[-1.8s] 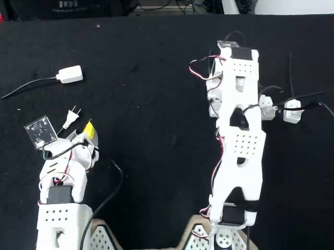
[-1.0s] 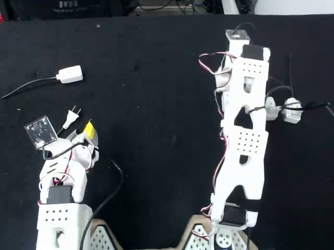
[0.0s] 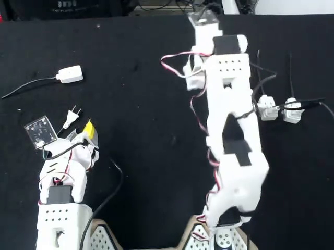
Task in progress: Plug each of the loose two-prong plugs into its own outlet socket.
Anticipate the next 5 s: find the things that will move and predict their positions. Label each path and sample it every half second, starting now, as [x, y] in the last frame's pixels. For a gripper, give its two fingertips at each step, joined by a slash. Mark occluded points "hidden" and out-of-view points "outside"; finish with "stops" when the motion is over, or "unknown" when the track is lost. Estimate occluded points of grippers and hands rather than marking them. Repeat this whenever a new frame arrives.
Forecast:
white outlet socket with black cord: [69, 75] [69, 75] [69, 75] [69, 75] [69, 75] [69, 75] [69, 75] [68, 77] [63, 91] [66, 92] [71, 94]
left gripper: [90, 121]/[76, 130] [91, 120]/[77, 130] [81, 107]/[66, 116] [68, 90]/[52, 98] [55, 73]/[38, 81] [50, 72]/[35, 79] [46, 76]/[35, 82] [42, 80]/[35, 84] [34, 79]/[30, 82] [45, 72]/[41, 75] [59, 74]/[54, 76]
right gripper: [202, 78]/[216, 77] [182, 105]/[194, 101] [173, 117]/[184, 112] [166, 124]/[177, 119] [160, 132]/[170, 126] stops

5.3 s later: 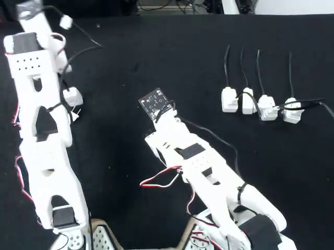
white outlet socket with black cord: [72, 96] [80, 109] [92, 119] [96, 124] [99, 127] [108, 137] [118, 150] [113, 149] [97, 138] [97, 138] [93, 137]
left gripper: [62, 77]/[57, 79] [76, 92]/[63, 96] [93, 106]/[78, 108] [105, 116]/[86, 115] [112, 123]/[94, 119] [119, 135]/[103, 129] [126, 150]/[113, 142] [116, 145]/[104, 139] [95, 125]/[83, 125] [106, 131]/[91, 129] [101, 131]/[87, 130]
right gripper: [159, 134]/[169, 127] [159, 134]/[169, 127] [159, 134]/[169, 127] [163, 132]/[173, 125] [174, 126]/[185, 121] [189, 122]/[200, 119] [204, 119]/[215, 118] [208, 118]/[220, 117] stops

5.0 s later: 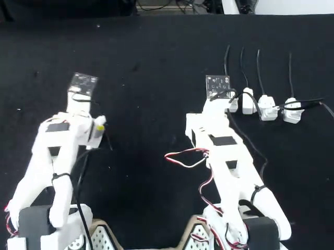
white outlet socket with black cord: [93, 137] [90, 137] [88, 136] [86, 136] [93, 138] [106, 146] [120, 155] [122, 152] [124, 149] stops
left gripper: [101, 131]/[87, 130] [92, 129]/[79, 129] [82, 128]/[71, 129] [76, 127]/[67, 129] [85, 129]/[77, 130] [110, 134]/[100, 134] [134, 139]/[123, 137] [128, 146]/[117, 141] [125, 152]/[113, 145] [109, 135]/[95, 131] [94, 128]/[80, 125]

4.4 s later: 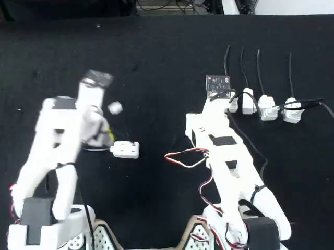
white two-prong plug with black cord: hidden hidden [70, 119] [70, 120] [69, 121] [60, 110] hidden [70, 75] [116, 109] hidden [161, 133]
left gripper: [112, 137]/[99, 133] [97, 129]/[83, 126] [82, 121]/[67, 120] [79, 117]/[65, 117] [78, 114]/[67, 115] [69, 99]/[60, 101] [61, 52]/[53, 54] [82, 55]/[73, 57] [136, 100]/[127, 100] [154, 125]/[145, 123] [128, 116]/[117, 117]
right gripper: [207, 118]/[219, 117] [207, 118]/[219, 117] [207, 118]/[219, 117] [207, 118]/[219, 117] [207, 118]/[219, 117] [207, 118]/[219, 117] [207, 118]/[219, 117] [208, 117]/[220, 116] [215, 116]/[227, 116] [227, 129]/[238, 130] [203, 134]/[216, 132]

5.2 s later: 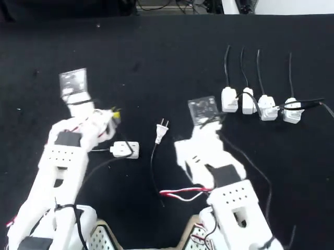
left gripper: [118, 112]/[105, 114] [116, 114]/[104, 117] [113, 116]/[102, 121] [111, 119]/[100, 124] stops
right gripper: [194, 135]/[207, 132] [181, 135]/[194, 132] [169, 135]/[181, 132] [156, 135]/[168, 132] [169, 135]/[176, 129] [175, 144]/[178, 137] [176, 147]/[181, 140] [174, 149]/[179, 143] [170, 153]/[175, 146] [164, 160]/[169, 154] [171, 156]/[176, 149]

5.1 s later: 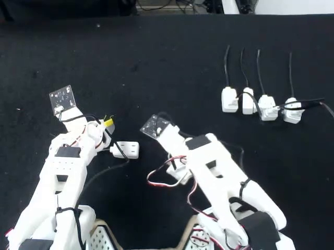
left gripper: [111, 119]/[100, 124] [111, 119]/[100, 124] [112, 119]/[100, 124] [110, 118]/[92, 126] [125, 126]/[104, 129] [123, 126]/[101, 129] [120, 125]/[98, 129] [115, 125]/[93, 129] [98, 123]/[84, 128] [99, 127]/[87, 131] [100, 128]/[89, 132]
right gripper: [173, 154]/[178, 148] [174, 155]/[180, 149] [154, 143]/[159, 136] [128, 141]/[133, 135] [128, 141]/[133, 135] [129, 141]/[134, 136] [130, 142]/[136, 137] [131, 144]/[137, 138] [131, 148]/[137, 142] [131, 147]/[137, 141] [132, 151]/[138, 145]

